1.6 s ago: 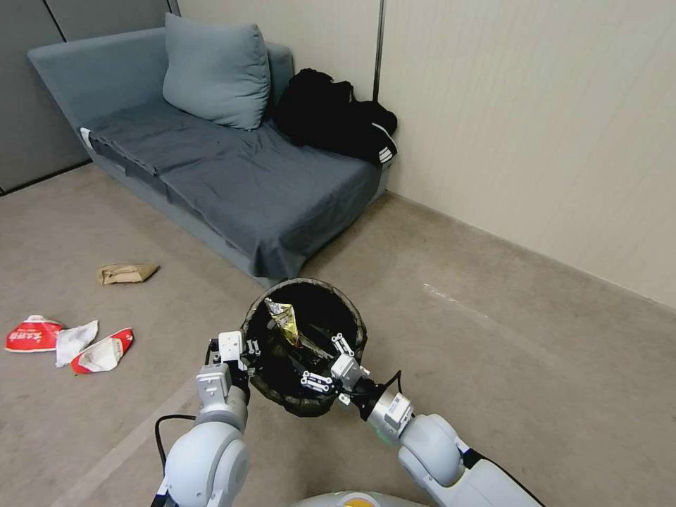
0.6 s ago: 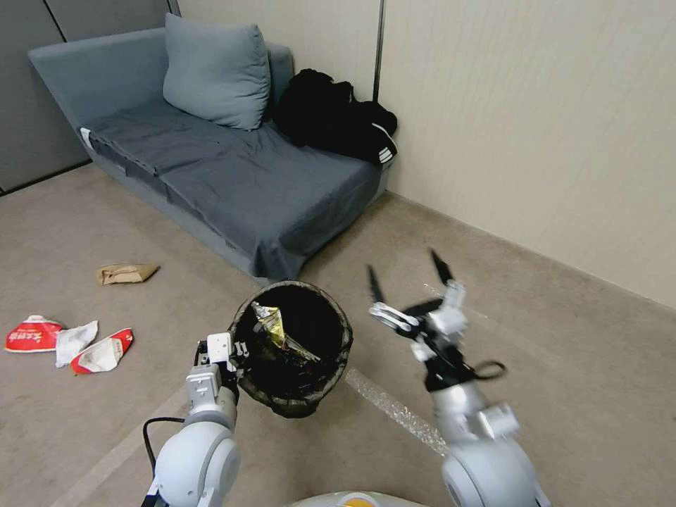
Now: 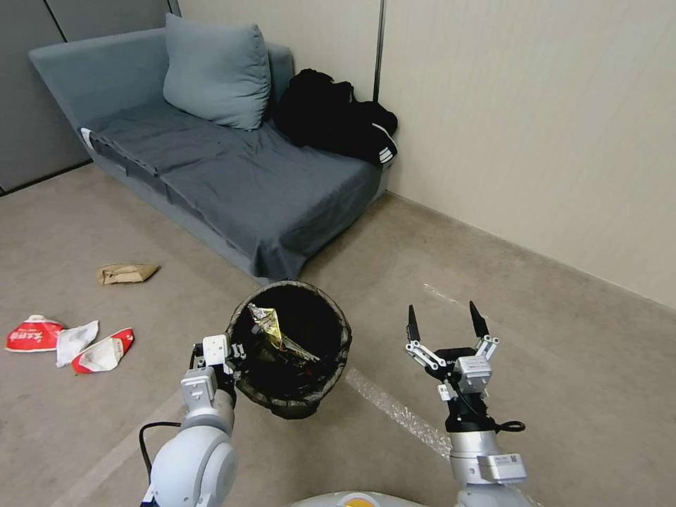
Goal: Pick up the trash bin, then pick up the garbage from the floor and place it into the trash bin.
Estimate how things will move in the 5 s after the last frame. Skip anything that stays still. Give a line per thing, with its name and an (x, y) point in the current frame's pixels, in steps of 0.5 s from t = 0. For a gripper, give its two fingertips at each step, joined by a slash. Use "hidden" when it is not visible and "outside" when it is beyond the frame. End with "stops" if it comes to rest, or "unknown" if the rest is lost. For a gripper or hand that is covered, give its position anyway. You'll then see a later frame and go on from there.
black lined trash bin: (289, 349) (288, 347) (287, 346) (287, 345) (287, 344) (287, 343) (287, 343) (285, 342) (283, 340) (282, 338) (278, 336)
crushed red and white paper cup: (102, 353) (151, 326) (200, 300) (262, 285) (326, 273) (360, 268) (360, 268) (361, 279) (364, 307) (368, 342) (367, 339)
brown paper bag: (127, 274) (178, 255) (229, 237) (294, 229) (364, 224) (401, 223) (401, 223) (404, 231) (410, 251) (417, 276) (417, 274)
white tissue: (75, 342) (128, 313) (181, 285) (245, 267) (312, 252) (349, 246) (349, 246) (349, 256) (353, 280) (356, 309) (355, 307)
flattened red paper cup with white lettering: (36, 335) (94, 303) (153, 271) (222, 251) (294, 234) (332, 227) (332, 227) (332, 236) (334, 257) (335, 284) (334, 281)
robot's left gripper: (234, 331)/(234, 331) (232, 331)/(232, 331) (231, 329)/(231, 329) (230, 330)/(230, 330) (230, 328)/(230, 328) (231, 327)/(231, 327) (231, 326)/(231, 326) (230, 326)/(230, 326) (227, 324)/(227, 324) (228, 324)/(228, 324) (222, 322)/(223, 322)
robot's right gripper: (471, 304)/(413, 309) (467, 297)/(411, 301) (462, 291)/(406, 295) (461, 288)/(406, 292) (457, 287)/(402, 292) (457, 287)/(402, 292) (461, 284)/(406, 288) (462, 284)/(406, 289) (458, 285)/(403, 291) (454, 282)/(399, 291) (453, 272)/(399, 282)

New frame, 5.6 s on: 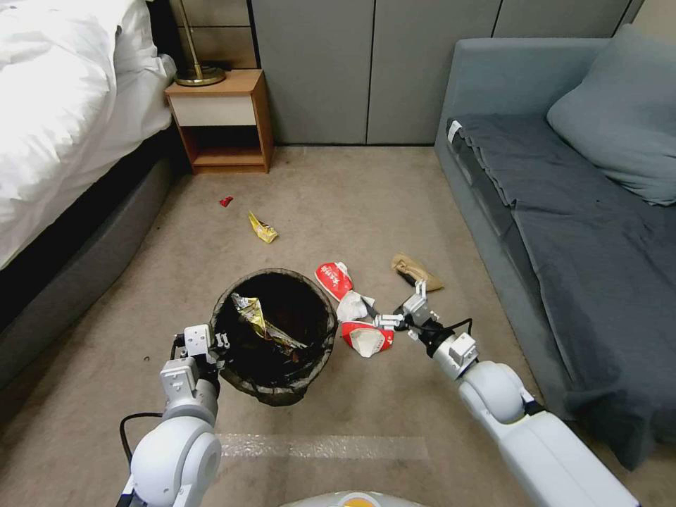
black lined trash bin: (274, 336) (278, 338) (280, 344) (281, 346) (280, 346) (280, 345) (280, 344) (287, 349) (288, 353) (287, 350) (287, 346)
crushed red and white paper cup: (367, 338) (367, 338) (367, 338) (367, 338) (367, 338) (370, 333) (368, 310) (314, 259) (260, 305) (293, 315) (293, 344)
robot's left gripper: (218, 321)/(218, 321) (222, 322)/(222, 322) (224, 327)/(224, 327) (224, 330)/(225, 330) (224, 329)/(224, 329) (223, 328)/(224, 328) (223, 325)/(223, 325) (233, 332)/(233, 332) (234, 335)/(235, 335) (232, 331)/(233, 331) (232, 328)/(232, 328)
robot's right gripper: (399, 266)/(363, 293) (379, 321)/(361, 355) (371, 329)/(354, 360) (378, 316)/(359, 344) (381, 332)/(368, 348) (375, 333)/(373, 336) (373, 328)/(373, 328) (319, 272)/(318, 272) (267, 320)/(267, 321) (298, 332)/(298, 332) (304, 334)/(297, 344)

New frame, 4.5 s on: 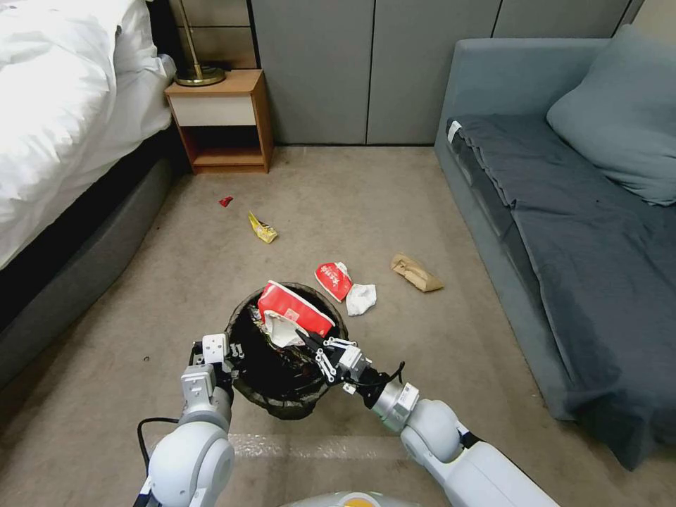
black lined trash bin: (287, 350) (287, 346) (289, 345) (287, 345) (280, 345) stops
crushed red and white paper cup: (293, 315) (293, 344) (296, 357) (294, 358) (288, 358) (285, 353) stops
brown paper bag: (417, 274) (417, 274) (417, 274) (417, 274) (417, 274) (417, 274) (418, 280) (423, 318) (427, 357) stops
white tissue: (360, 299) (360, 299) (360, 299) (360, 299) (360, 299) (360, 299) (361, 305) (362, 352) (362, 399) (362, 394) (362, 393)
flattened red paper cup with white lettering: (334, 281) (334, 281) (334, 281) (334, 281) (334, 281) (334, 281) (334, 286) (332, 330) (330, 374) (330, 369) (331, 368)
robot's left gripper: (232, 331)/(233, 331) (232, 328)/(232, 328) (236, 326)/(236, 325) (235, 329)/(235, 329) (225, 329)/(226, 329) (220, 324)/(221, 324) stops
robot's right gripper: (298, 332)/(298, 332) (304, 334)/(297, 344) (314, 337)/(290, 371) (328, 271)/(284, 310) (438, 290)/(385, 300) (454, 317)/(401, 324) (463, 301)/(411, 307) (465, 295)/(413, 301) (465, 287)/(413, 294) (460, 276)/(413, 286) (442, 326)/(408, 344)

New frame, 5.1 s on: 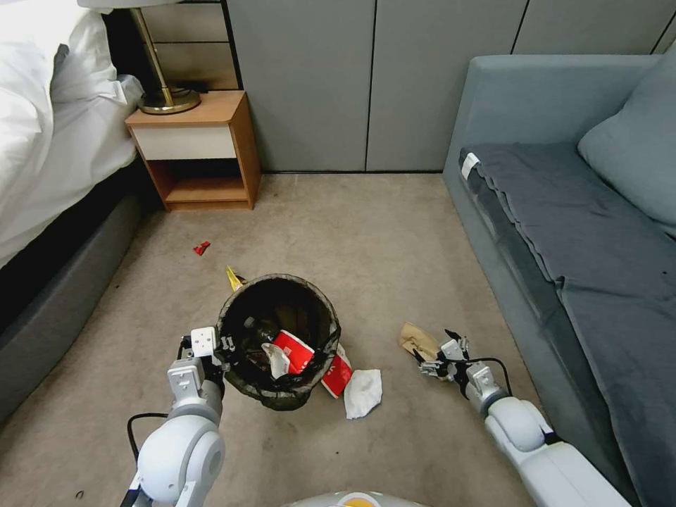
black lined trash bin: (279, 341) (280, 341) (281, 341) (282, 342) (285, 346) (289, 351) (291, 352) (293, 348) (295, 346) (293, 348) (285, 347)
crushed red and white paper cup: (288, 353) (289, 353) (290, 354) (291, 354) (294, 357) (297, 363) (298, 364) (299, 362) (301, 359) (301, 359) (294, 357)
brown paper bag: (427, 352) (426, 351) (425, 351) (417, 337) (388, 307) (328, 289) (294, 315) (297, 323) (292, 339) (278, 349) (273, 349)
robot's left gripper: (223, 324)/(223, 324) (223, 326)/(224, 326) (226, 326)/(226, 326) (226, 326)/(227, 326) (230, 327)/(231, 327) (238, 334)/(238, 334) (239, 334)/(240, 334) (240, 330)/(240, 330) (241, 328)/(241, 328) (240, 329)/(240, 329) (234, 331)/(234, 331)
robot's right gripper: (444, 329)/(412, 347) (446, 334)/(418, 351) (435, 348)/(415, 360) (423, 349)/(419, 352) (400, 312)/(400, 312) (326, 284)/(326, 284) (293, 321)/(292, 321) (304, 318)/(293, 330) (315, 323)/(286, 356) (320, 325)/(284, 367) (372, 265)/(320, 296)

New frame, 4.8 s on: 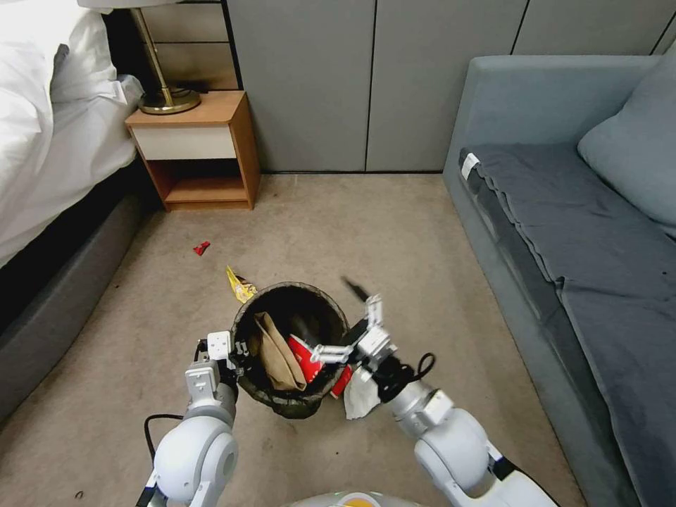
black lined trash bin: (290, 350) (277, 342) (267, 335) (273, 334) (277, 335) (279, 337) (282, 339) (282, 339) (282, 339) (285, 343) (288, 349)
crushed red and white paper cup: (299, 360) (286, 352) (278, 344) (283, 344) (287, 344) (289, 346) (291, 348) (292, 349) (292, 349) (294, 353) (296, 359)
brown paper bag: (278, 352) (265, 345) (257, 338) (262, 338) (266, 339) (268, 341) (270, 343) (270, 343) (271, 343) (273, 347) (275, 352)
white tissue: (362, 393) (362, 393) (362, 393) (362, 393) (362, 393) (362, 393) (362, 393) (365, 388) (369, 379) (357, 328) (324, 311)
robot's left gripper: (238, 330)/(239, 330) (225, 328)/(225, 328) (213, 321)/(213, 321) (218, 319)/(218, 319) (224, 322)/(224, 322) (226, 326)/(226, 326) (228, 326)/(228, 325) (227, 325)/(227, 325) (227, 324)/(228, 324) (229, 326)/(229, 326) (234, 333)/(235, 333)
robot's right gripper: (336, 287)/(293, 328) (416, 292)/(362, 310) (411, 301)/(366, 321) (405, 361)/(371, 382) (393, 378)/(365, 404) (374, 373)/(349, 401) (367, 382)/(342, 409) (374, 391)/(361, 405) (371, 388)/(371, 388) (365, 344)/(365, 344) (322, 297)/(322, 297)

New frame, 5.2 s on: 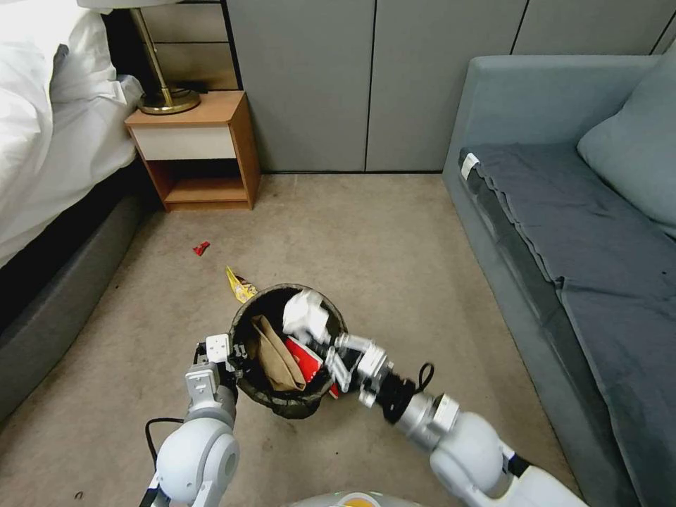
black lined trash bin: (289, 351) (292, 350) (290, 346) (292, 345) (293, 346) (289, 346) (282, 346) (276, 338) (270, 331) (267, 327) (273, 332)
crushed red and white paper cup: (297, 361) (298, 361) (297, 357) (299, 356) (301, 357) (297, 358) (291, 356) (285, 348) (280, 341) (278, 338) (283, 343)
brown paper bag: (277, 354) (279, 353) (278, 350) (279, 349) (279, 349) (276, 349) (269, 349) (263, 343) (258, 336) (255, 333) (260, 338)
white tissue: (306, 317) (300, 342) (309, 322) (311, 330) (313, 355) (309, 356) (300, 355) (295, 347) (292, 341) (289, 337) (294, 343)
robot's left gripper: (235, 333)/(236, 333) (237, 332)/(237, 332) (237, 330)/(237, 330) (237, 328)/(237, 328) (239, 328)/(239, 328) (236, 330)/(236, 330) (227, 331)/(227, 331) (222, 325)/(222, 325) (215, 318)/(215, 318) (213, 316)/(213, 316) (217, 319)/(218, 319)
robot's right gripper: (307, 323)/(307, 323) (301, 353)/(301, 354) (314, 325)/(310, 329) (323, 315)/(302, 339) (330, 324)/(299, 363) (330, 282)/(290, 322) (416, 270)/(363, 288) (419, 288)/(368, 303) (408, 250)/(366, 257) (374, 312)/(341, 323) (349, 337)/(320, 355)

